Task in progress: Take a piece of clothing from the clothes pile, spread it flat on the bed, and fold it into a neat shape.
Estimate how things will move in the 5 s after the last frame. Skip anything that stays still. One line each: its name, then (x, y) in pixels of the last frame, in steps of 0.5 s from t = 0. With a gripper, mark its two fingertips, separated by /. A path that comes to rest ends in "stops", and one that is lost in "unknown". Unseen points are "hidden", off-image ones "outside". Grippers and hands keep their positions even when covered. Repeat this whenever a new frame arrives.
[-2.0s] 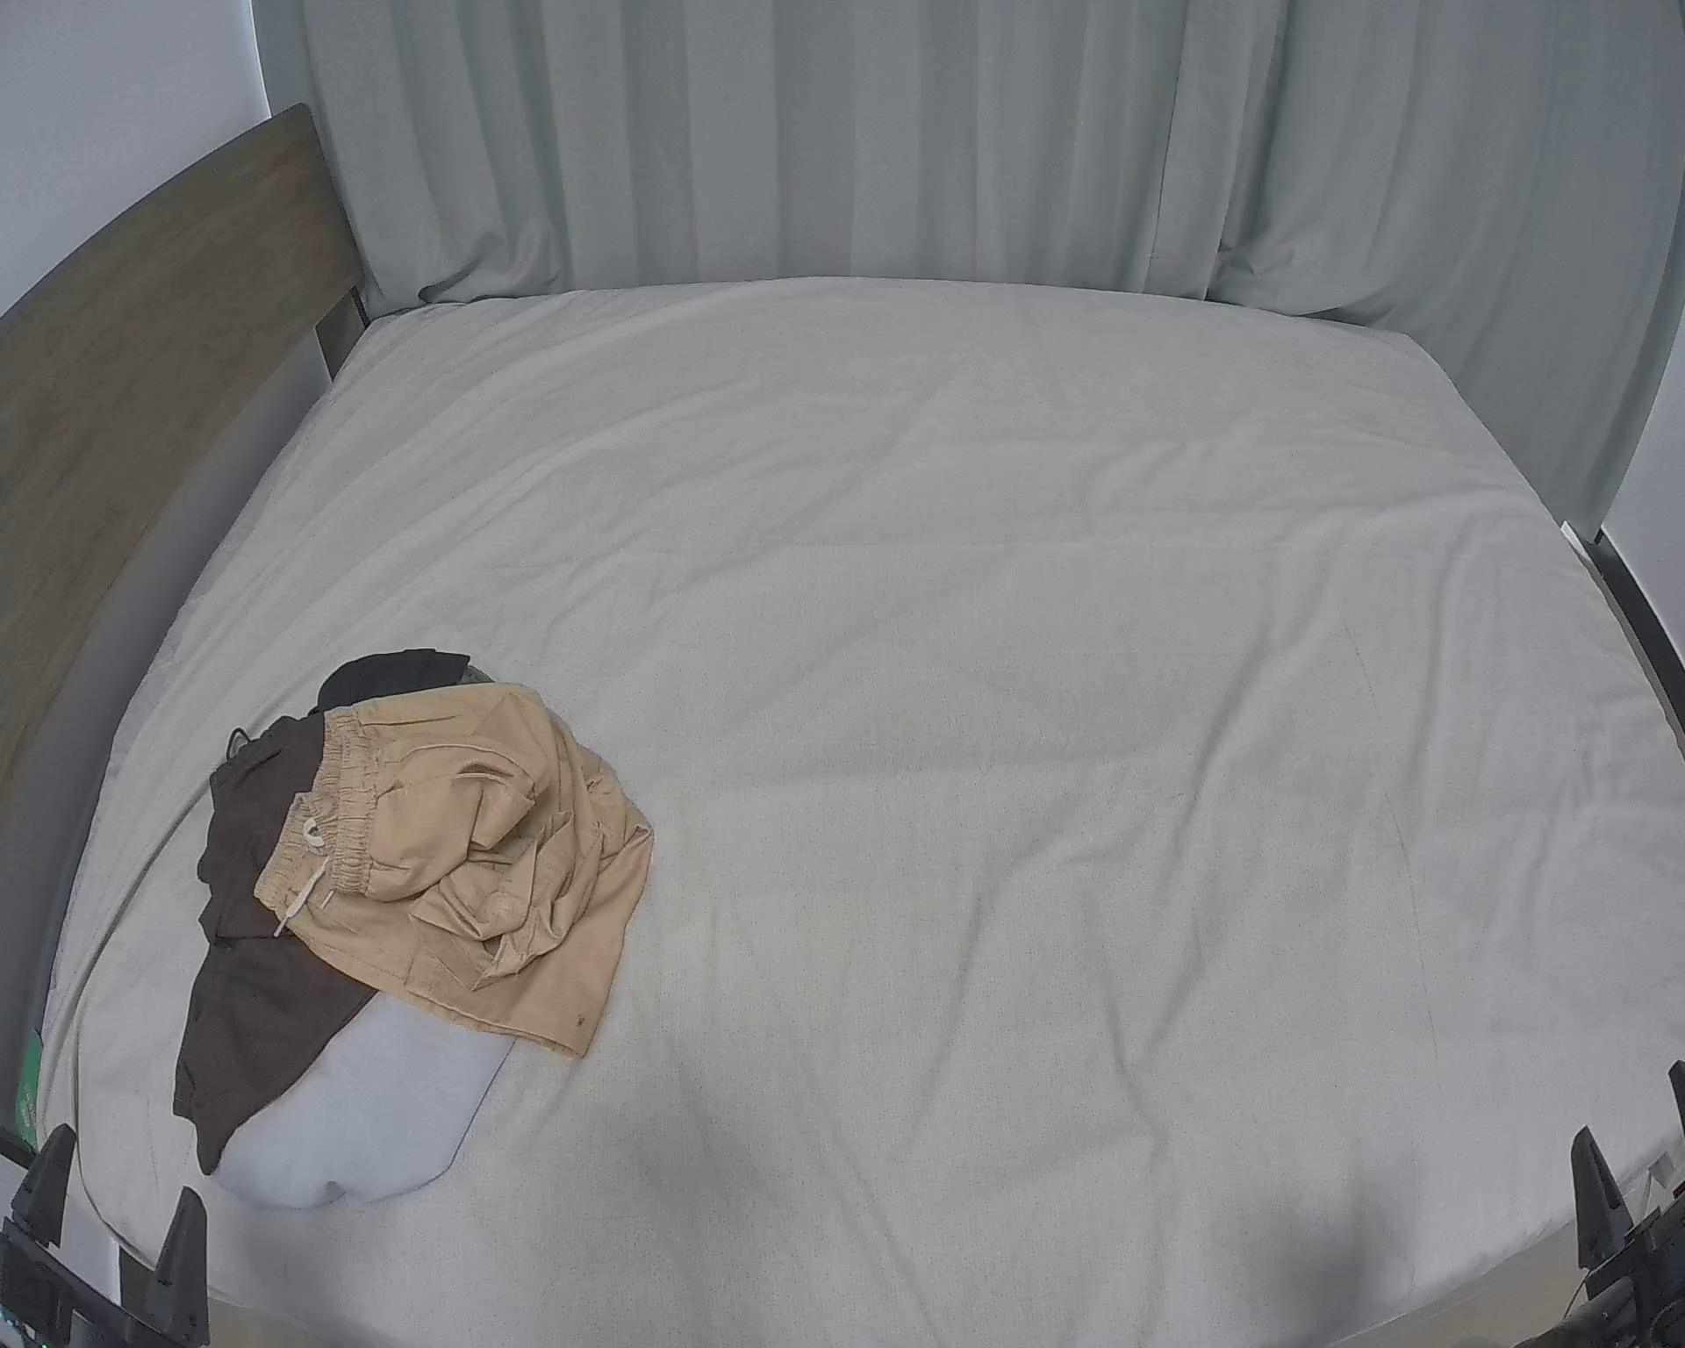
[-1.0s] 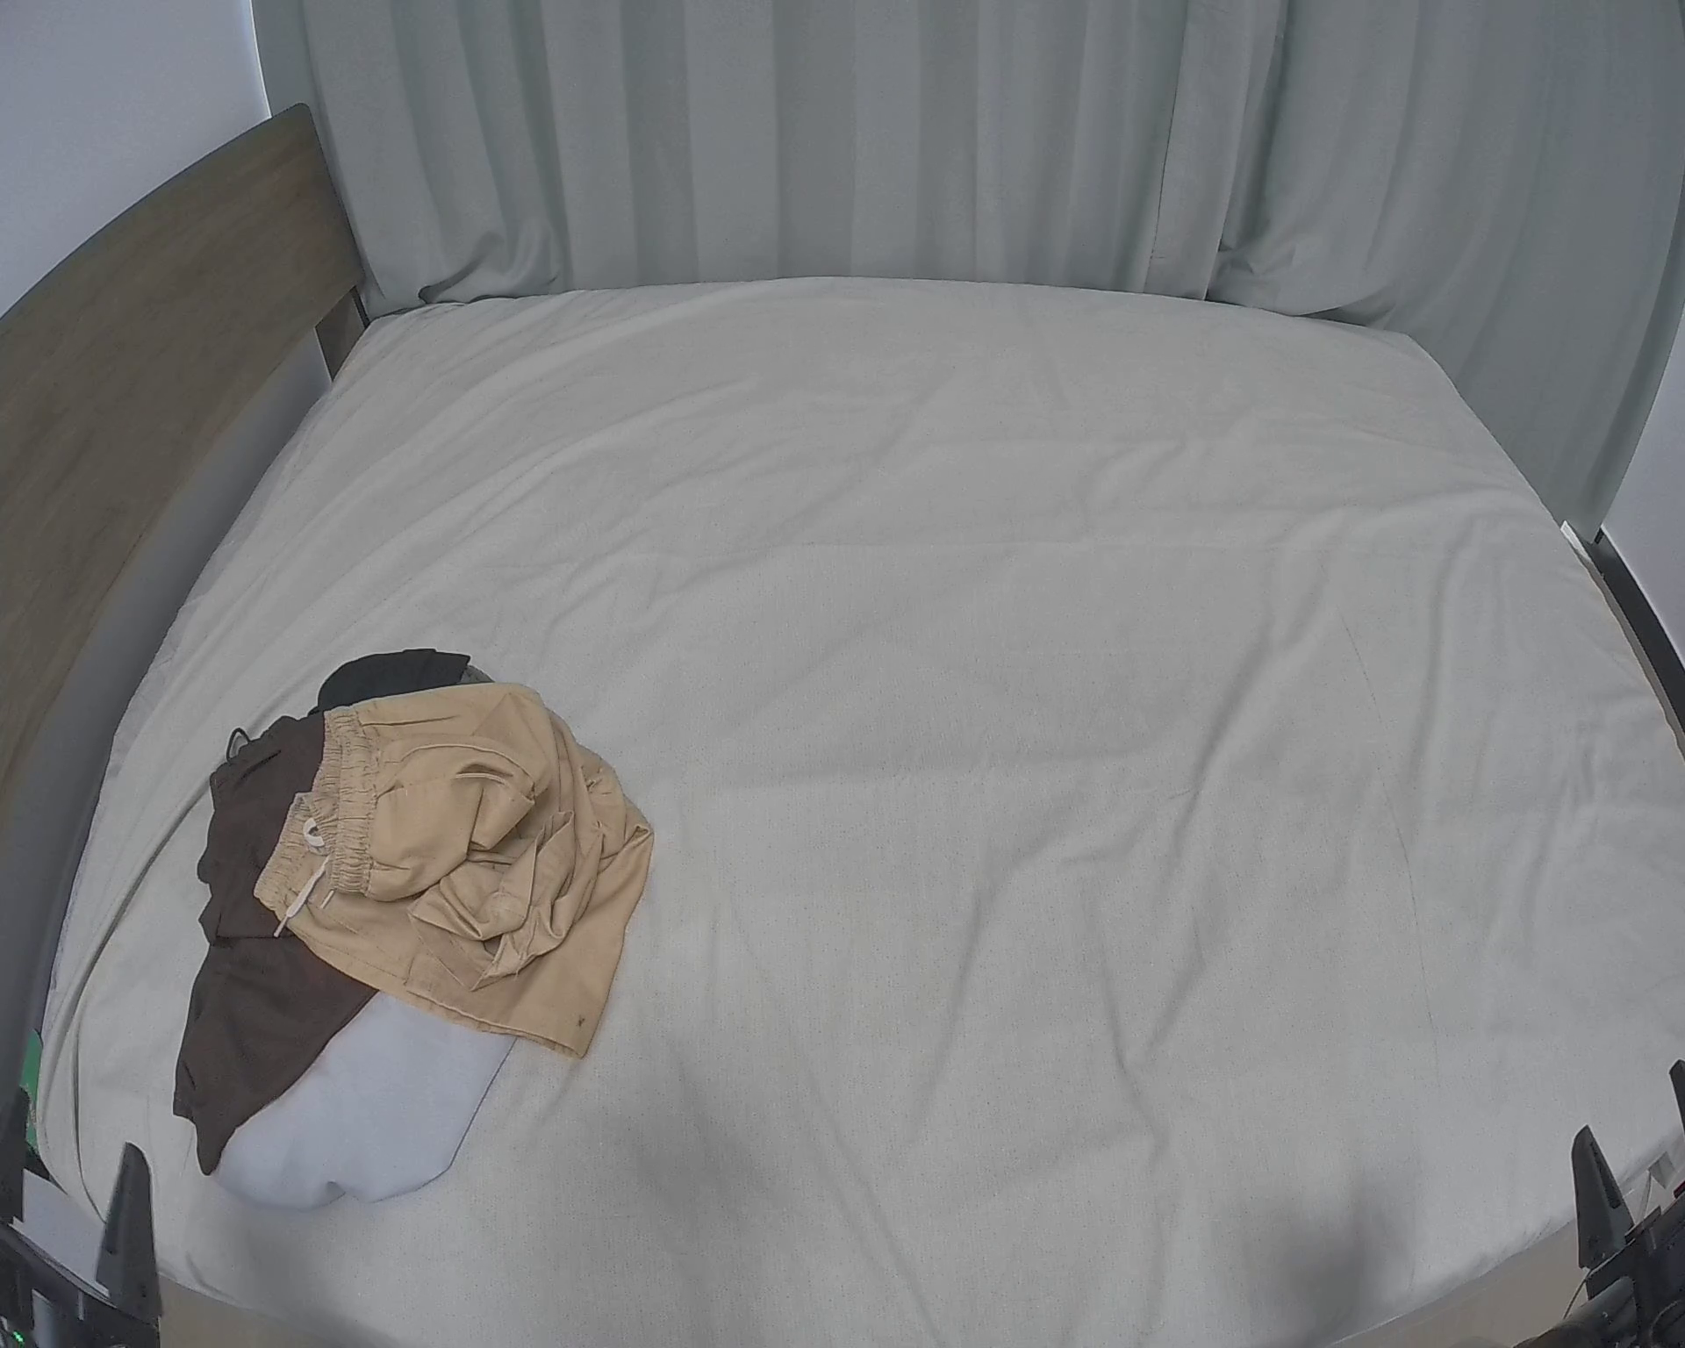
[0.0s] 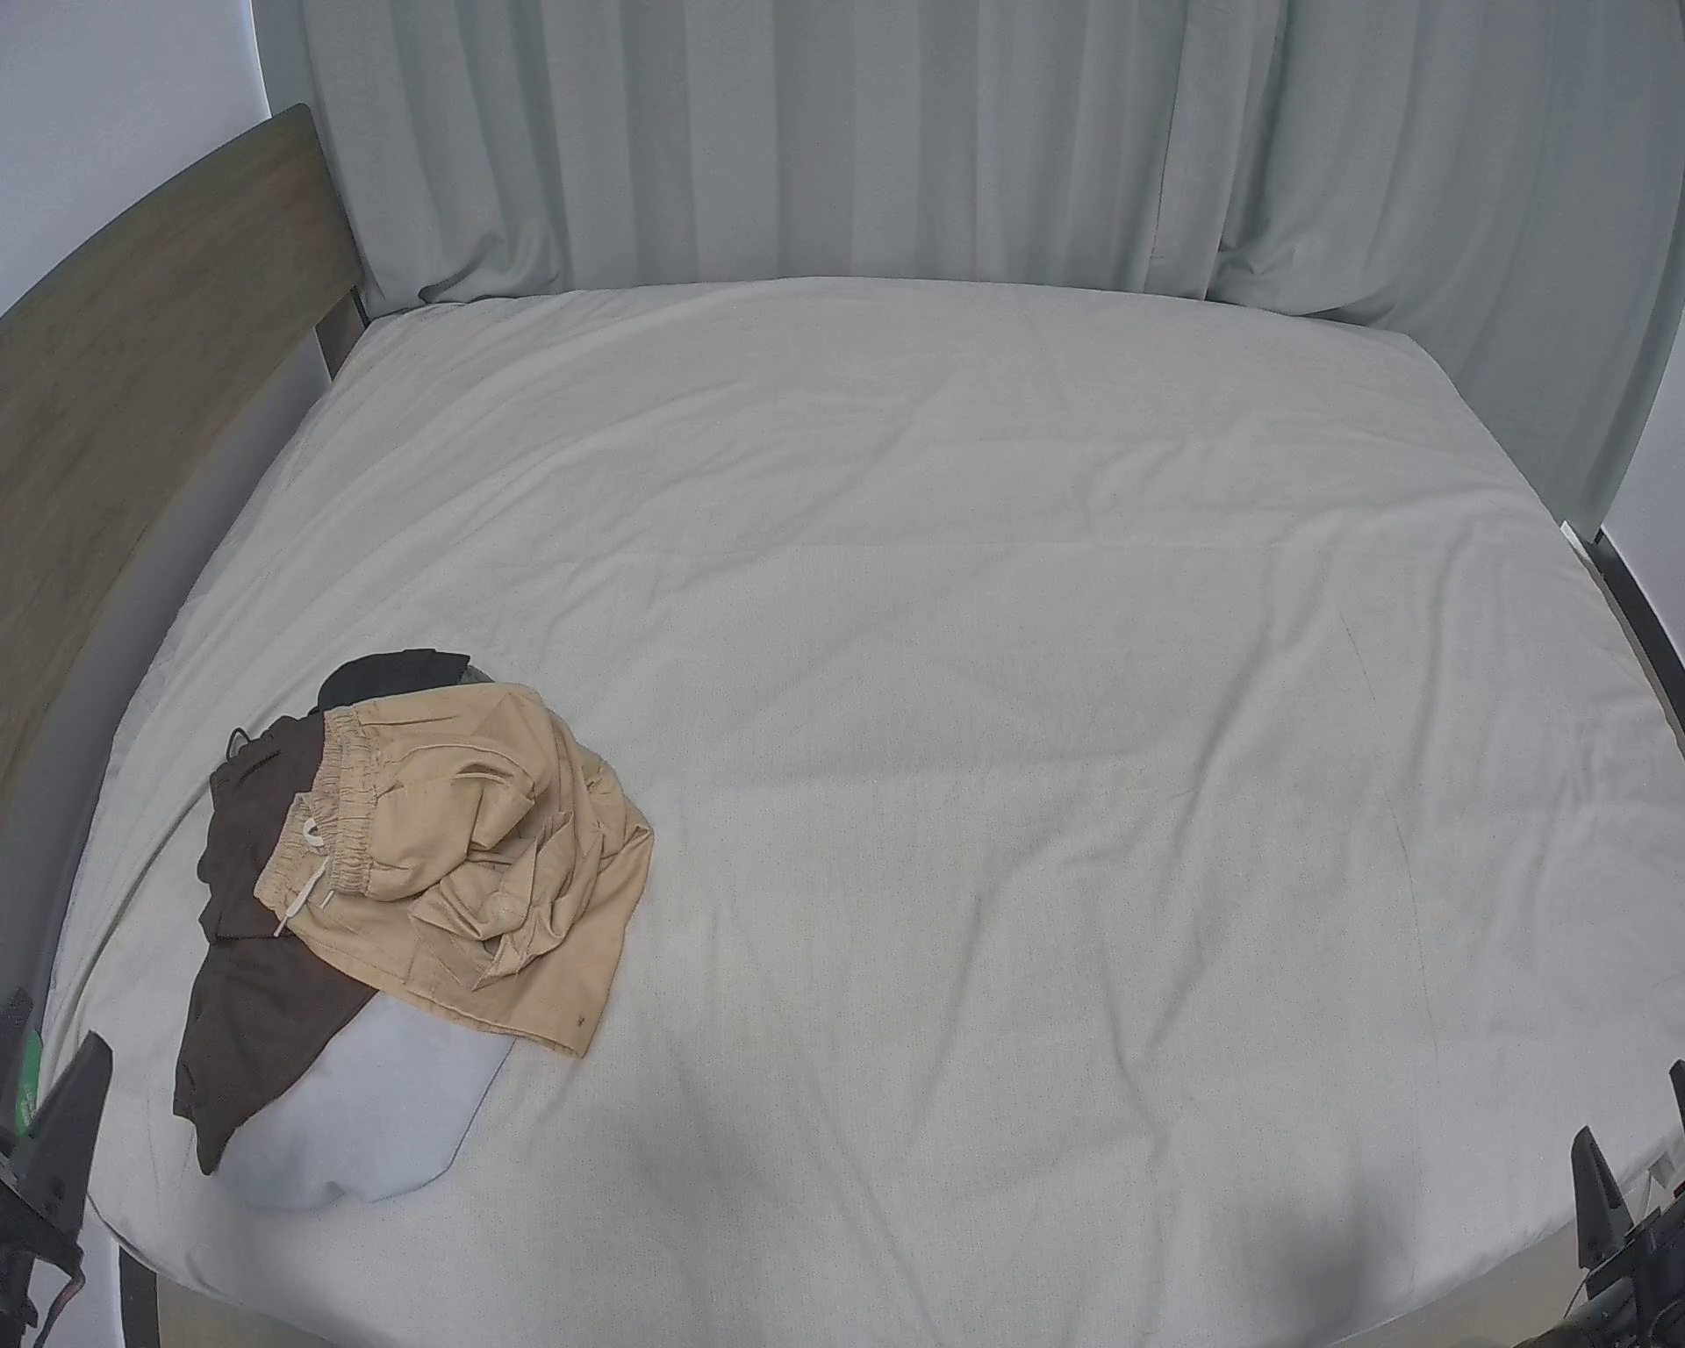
robot's left gripper: (29, 996)/(103, 1043) (71, 876)/(146, 877) (177, 824)/(248, 805) (202, 811)/(270, 772) (236, 770)/(306, 731) (265, 770)/(330, 728) (299, 780)/(363, 740) (325, 794)/(388, 755) (352, 802)/(410, 761) (382, 797)/(427, 750) (410, 790)/(459, 748)

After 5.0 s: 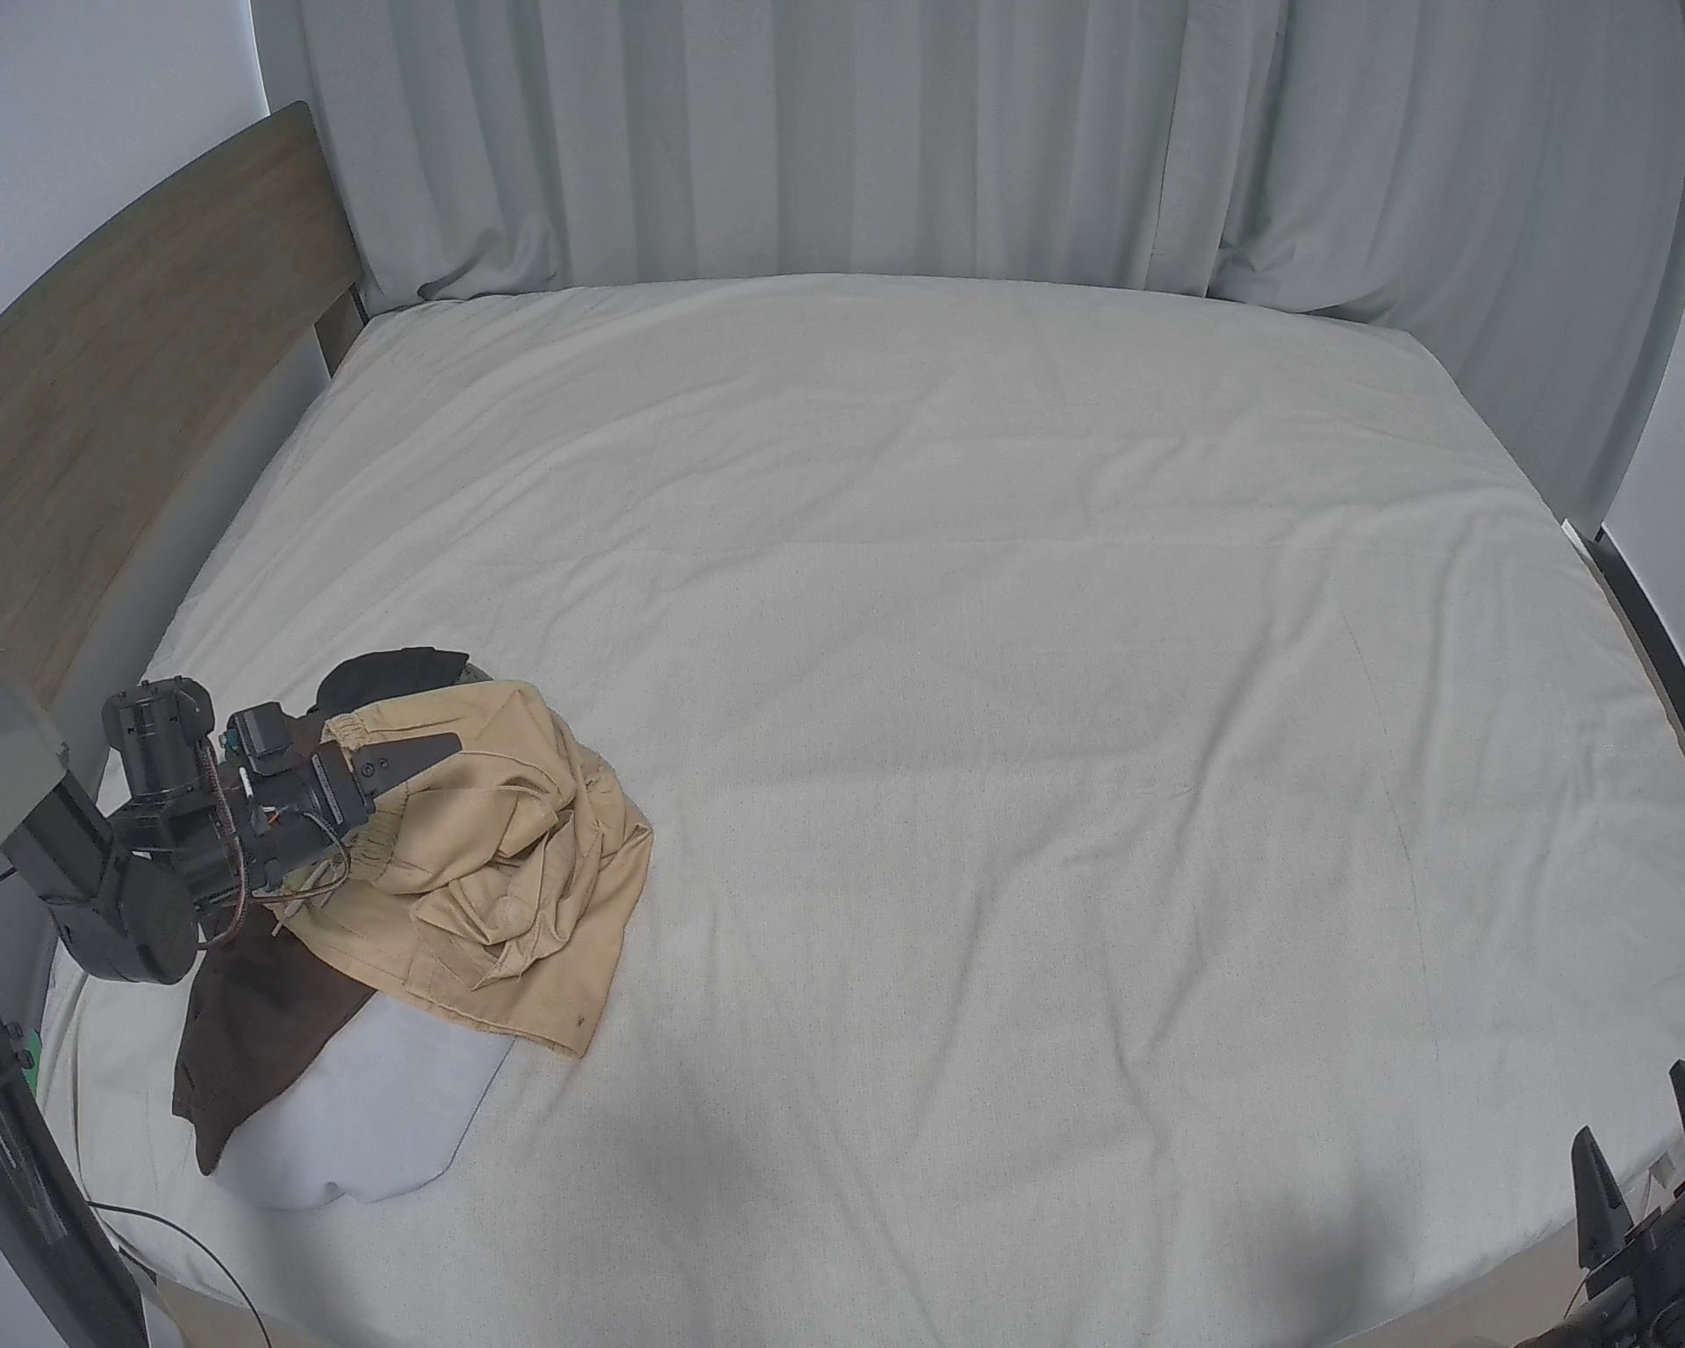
tan drawstring shorts: (466, 858) (468, 858) (469, 858) (473, 855) (484, 853) (507, 843) (569, 806) (630, 769) (683, 762) (805, 835) (1068, 854)
robot's left gripper: (410, 790)/(459, 748) (424, 791)/(460, 763) (437, 771)/(439, 769) (449, 739)/(452, 737) (504, 742)/(507, 741) (503, 689)/(507, 687) (482, 569)/(484, 563) (512, 421)/(513, 411) (522, 449)/(525, 440) (888, 625)/(895, 621) (1351, 496)/(1360, 487)

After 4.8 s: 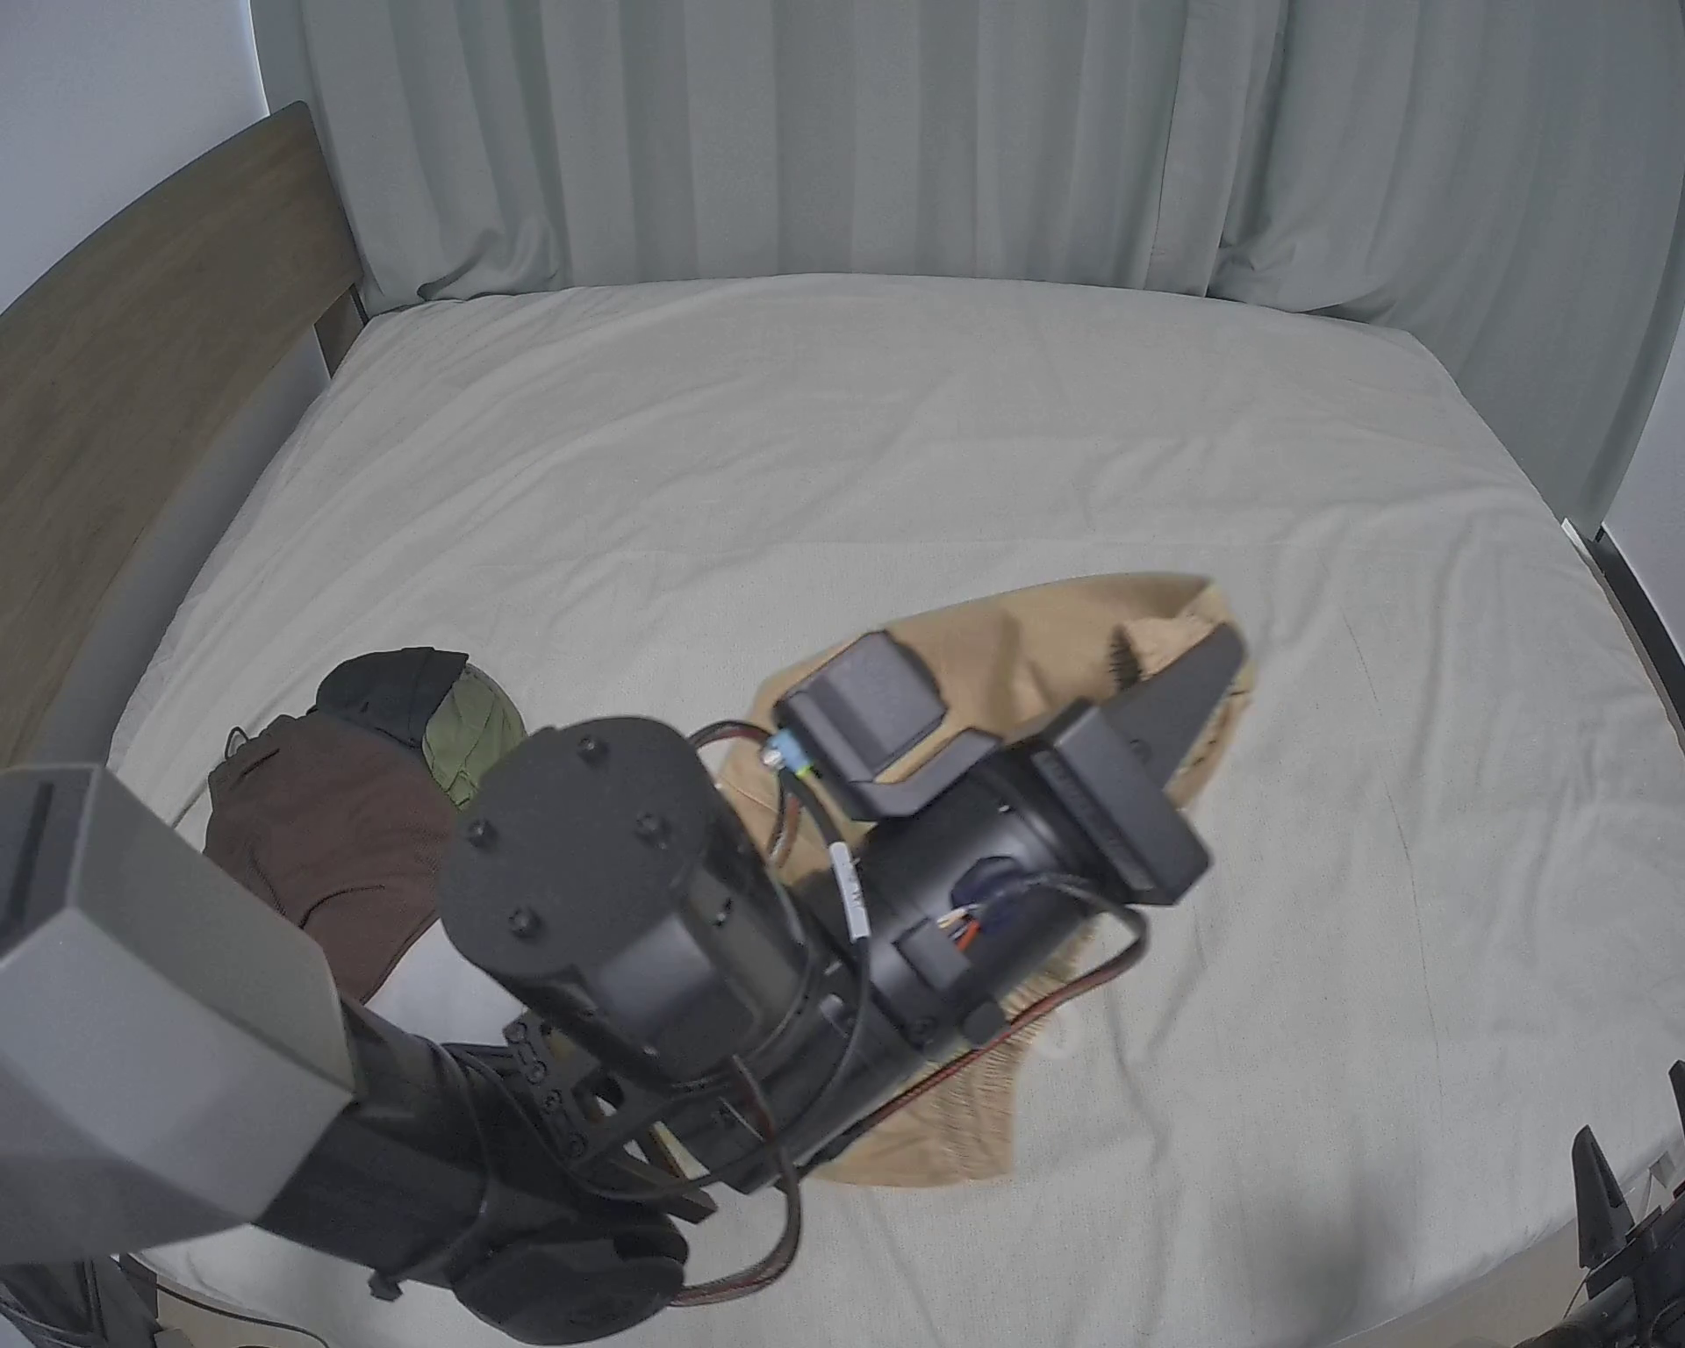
tan drawstring shorts: (969, 848) (1216, 864) (1105, 888) (994, 912) (898, 932) (871, 960) (850, 982) stops
robot's left gripper: (1221, 641)/(1230, 636) (1158, 390)/(1165, 381) (868, 674)/(874, 671) (763, 719)/(770, 720) (627, 741)/(631, 746) (602, 806)/(607, 811) (597, 811)/(601, 816) (593, 808)/(597, 813) (591, 803)/(596, 808) stops
robot's right gripper: (1586, 1129)/(1676, 1065) (1586, 1128)/(1676, 1065) (1586, 1129)/(1676, 1065) (1586, 1129)/(1676, 1065) (1586, 1129)/(1676, 1065) (1586, 1129)/(1675, 1065) (1586, 1129)/(1675, 1066) (1651, 1081)/outside (1641, 1018)/outside (1538, 1045)/(1610, 937) (1458, 1056)/(1525, 944)

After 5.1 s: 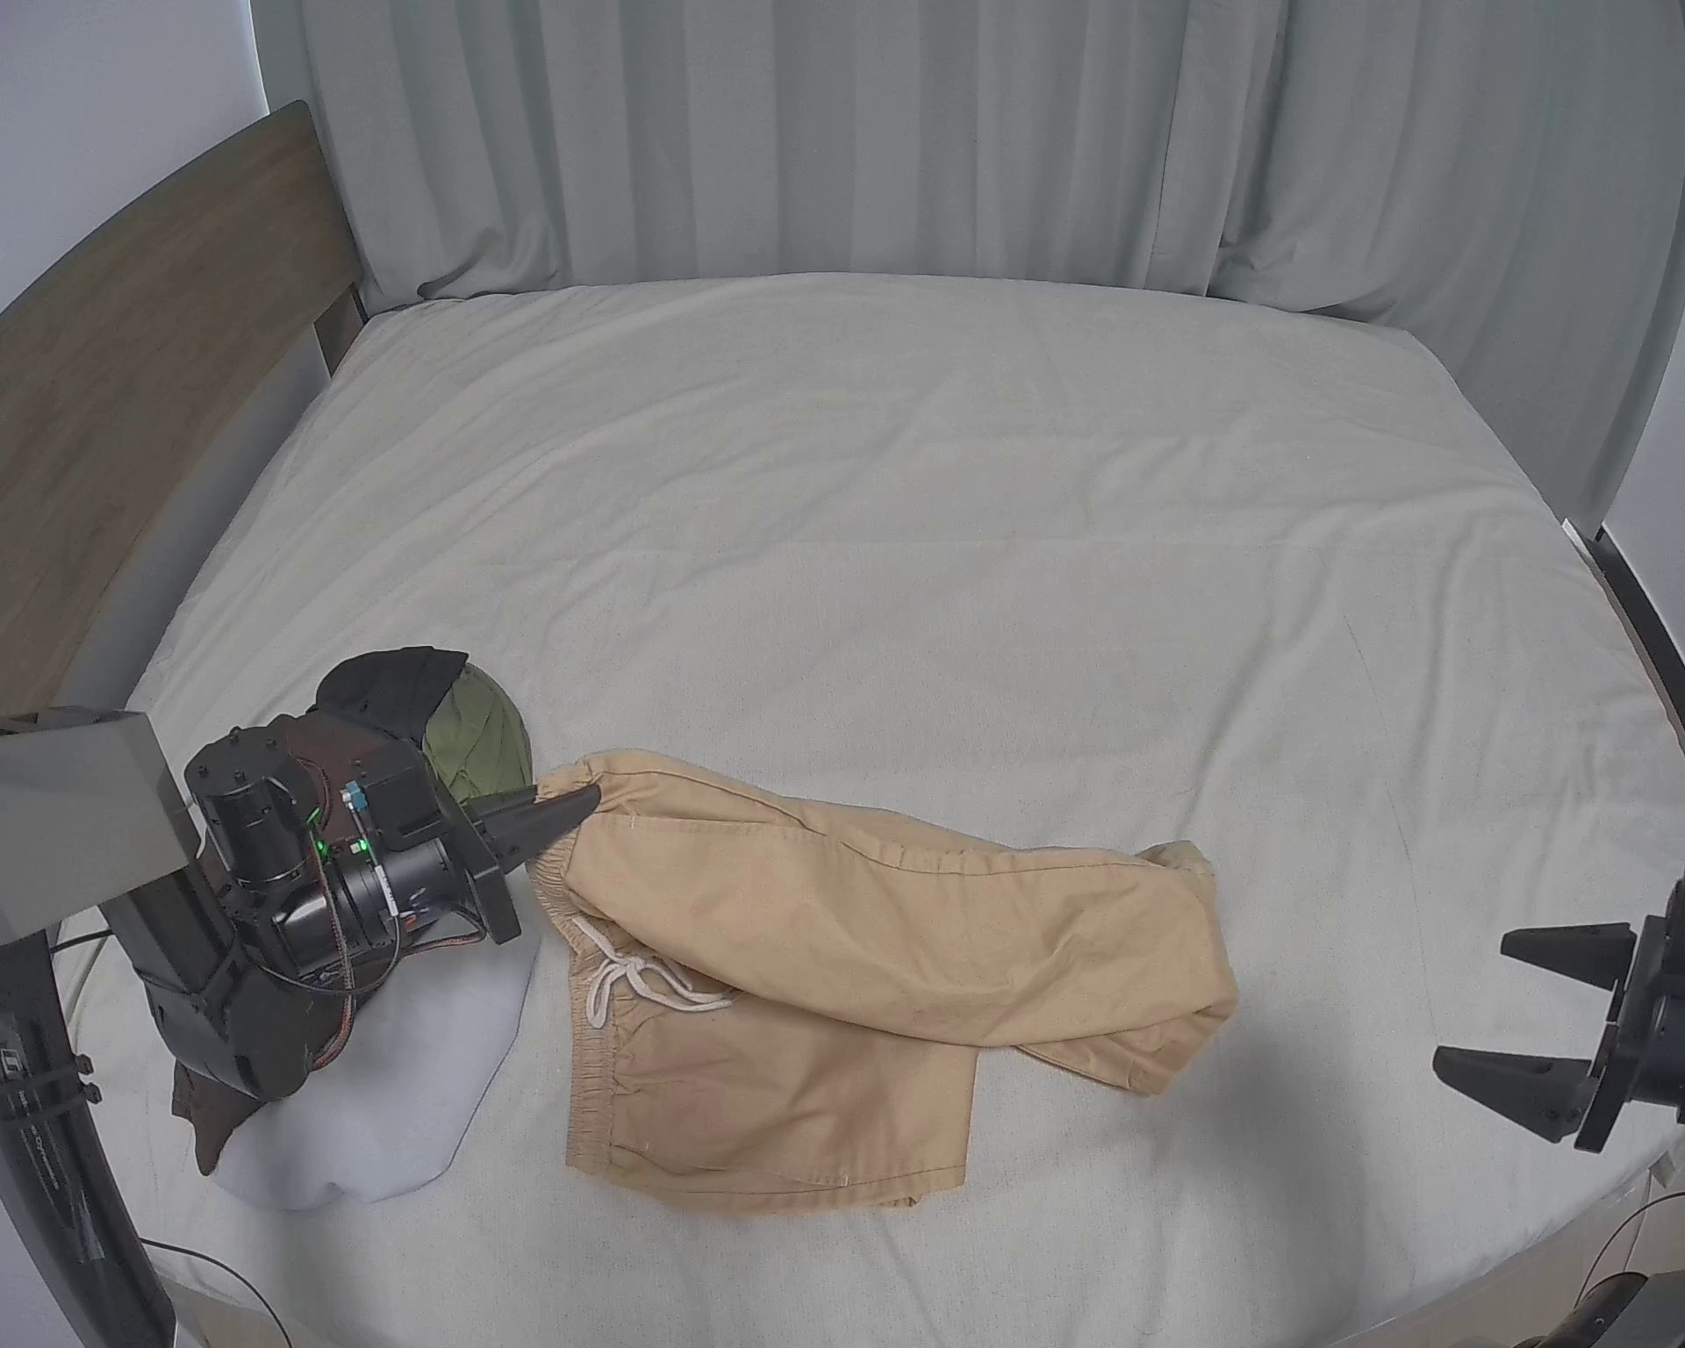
robot's right gripper: (1441, 1051)/(1508, 938) (1363, 961)/(1422, 898) (1278, 892)/(1341, 870) (1242, 858)/(1312, 858) (1213, 851)/(1281, 862) (1181, 866)/(1247, 882) (1164, 843)/(1220, 872) (1153, 846)/(1200, 871) (1190, 848)/(1215, 866) (1204, 861)/(1228, 876) (1189, 865)/(1213, 882)

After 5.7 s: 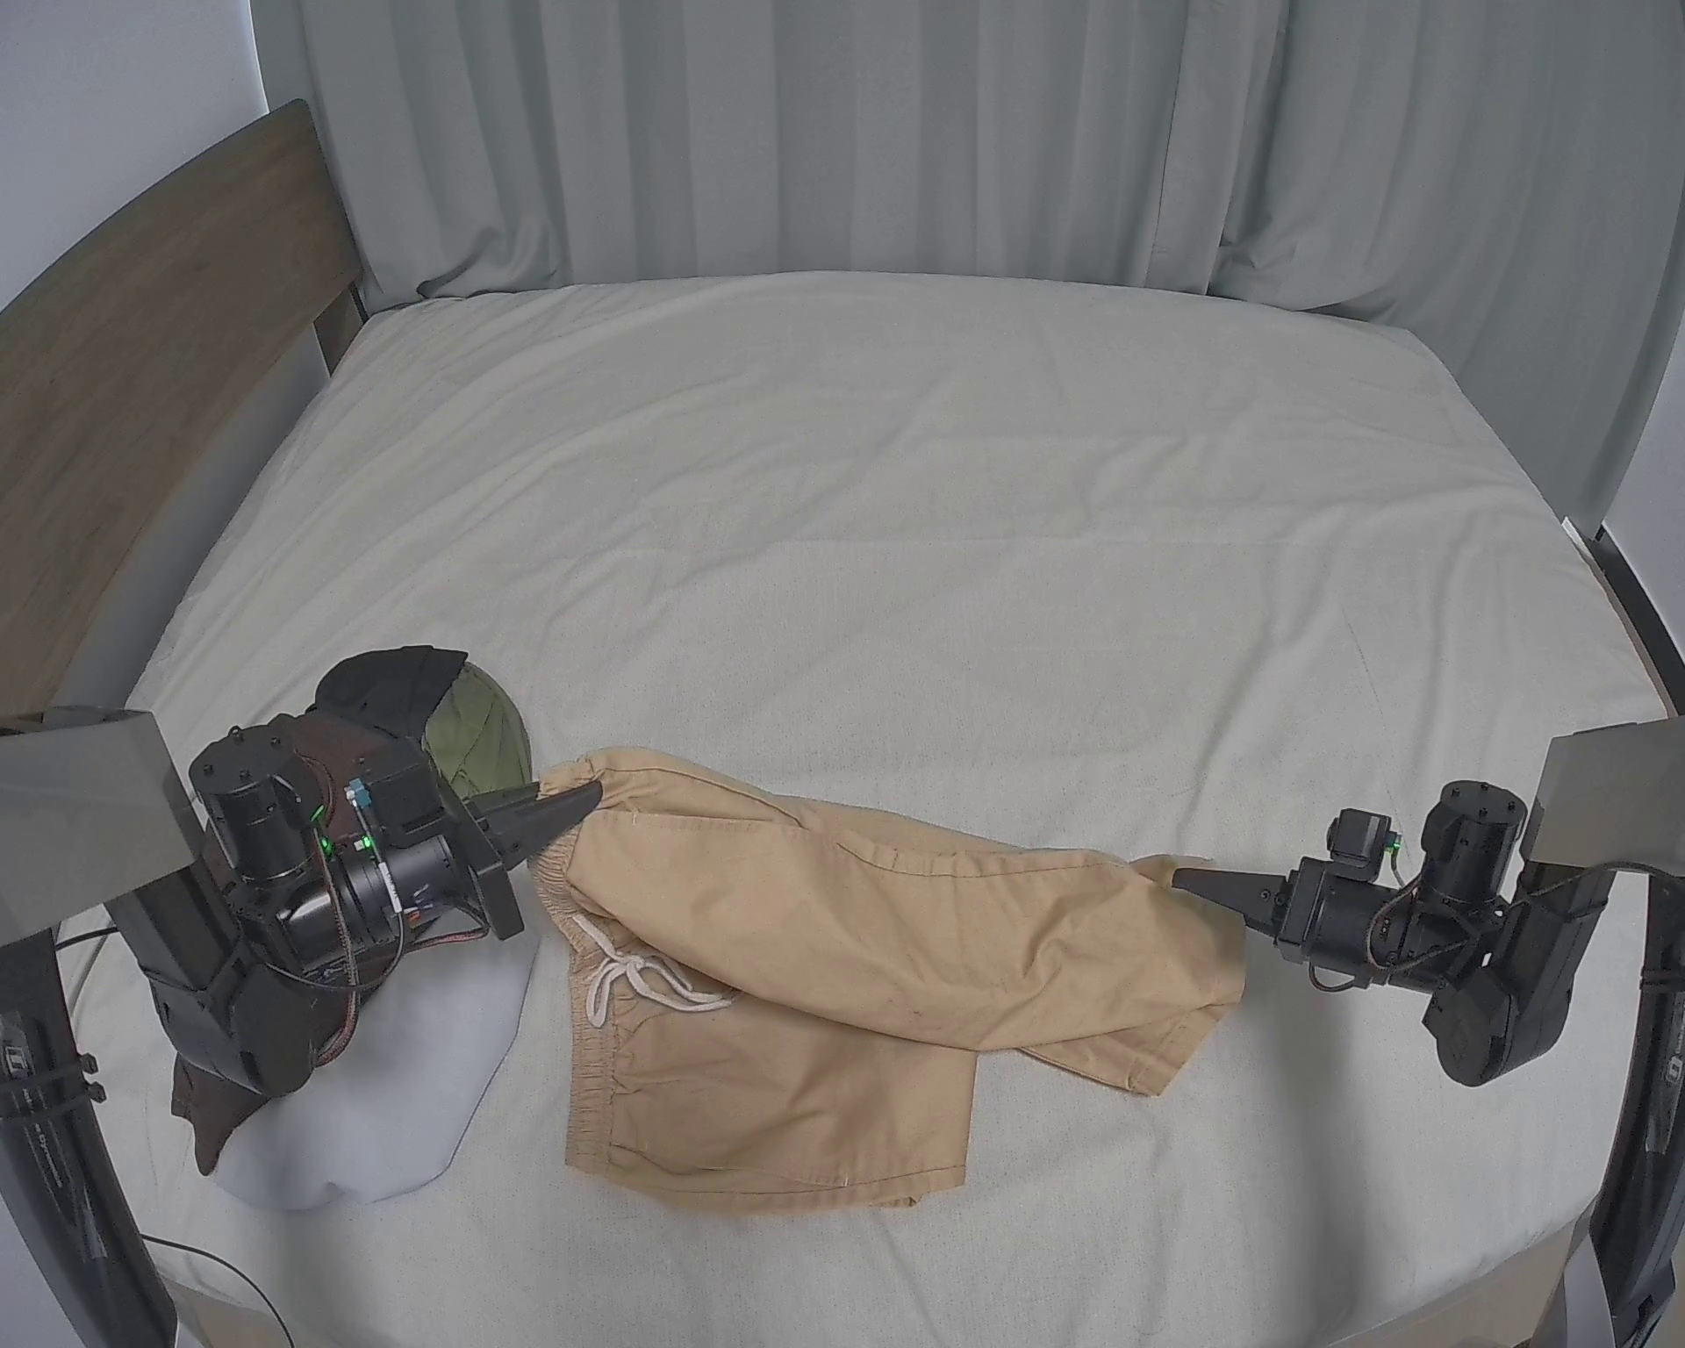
robot's left gripper: (595, 787)/(599, 792) (580, 817)/(584, 822) (550, 800)/(554, 805) (551, 809)/(555, 814) (559, 812)/(563, 817) (562, 812)/(565, 817) (560, 806)/(564, 811) (558, 804)/(562, 809) (559, 804)/(563, 808) (562, 778)/(565, 782) (559, 744)/(563, 749)
robot's right gripper: (1179, 872)/(1190, 885) (1198, 894)/(1199, 895) (1179, 981)/(1180, 981) (1150, 1021)/(1160, 1016) (1123, 941)/(1155, 944) (1081, 925)/(1118, 927) (1114, 916)/(1142, 915) (1101, 979)/(1139, 958) (1119, 975)/(1121, 973) (1124, 941)/(1125, 940) (1166, 821)/(1167, 819)

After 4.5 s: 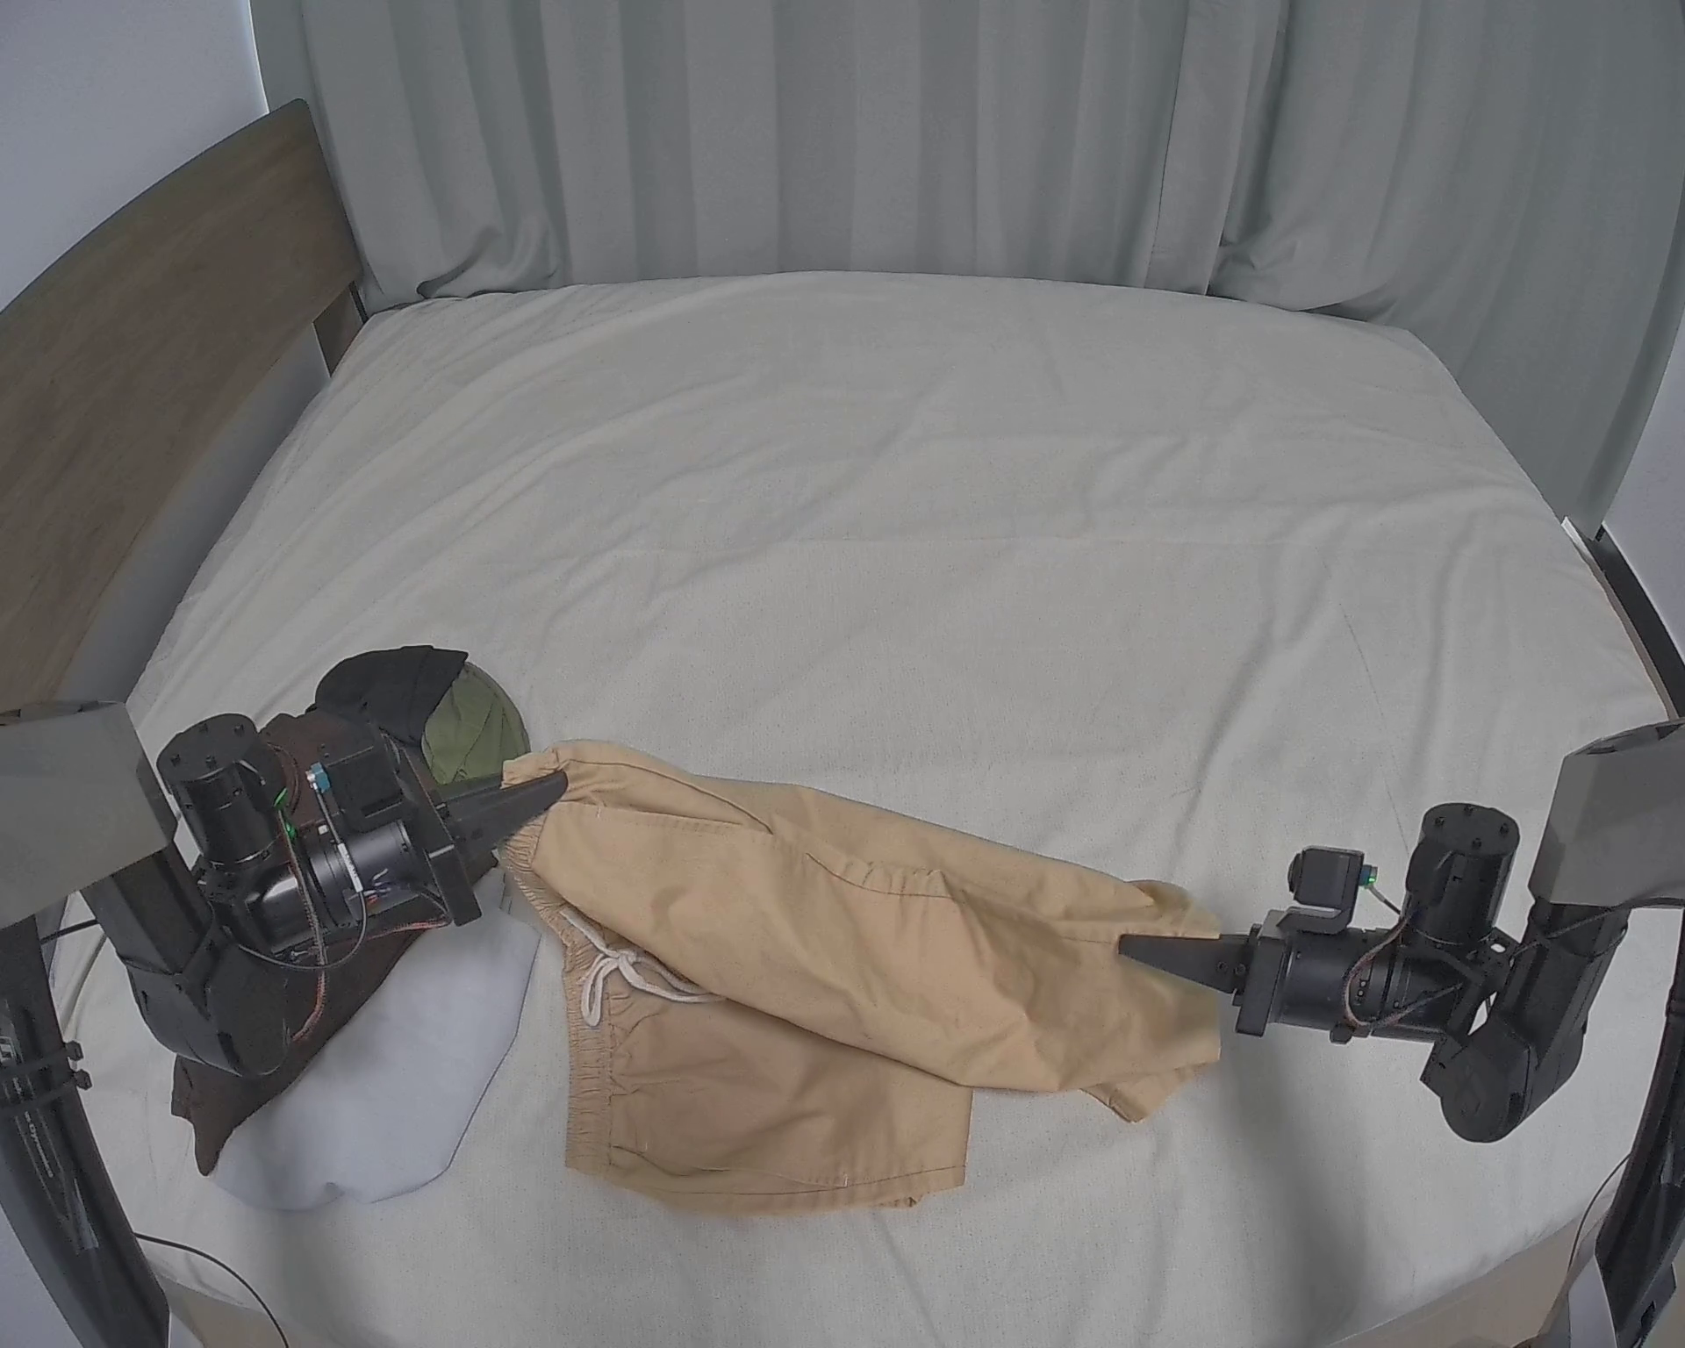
tan drawstring shorts: (829, 974) (840, 945) (850, 924) (850, 906) (853, 882) (856, 862) (858, 849) (856, 848) (853, 843) (853, 832) (849, 821)
robot's left gripper: (562, 778)/(565, 782) (559, 744)/(563, 749) (549, 728)/(553, 732) (540, 710)/(543, 714) (531, 689)/(534, 693) (518, 678)/(522, 681) (501, 657)/(505, 660) (497, 654)/(500, 657) (503, 655)/(507, 658) (524, 636)/(528, 637) (532, 617)/(536, 618)
robot's right gripper: (1124, 941)/(1125, 940) (1166, 821)/(1167, 819) (1192, 748)/(1194, 747) (1208, 702)/(1210, 701) (1225, 641)/(1227, 640) (1260, 605)/(1262, 605) (1278, 604)/(1280, 604) (1278, 618)/(1281, 618) (1254, 601)/(1257, 601) (1232, 563)/(1234, 563) (1198, 549)/(1201, 549)

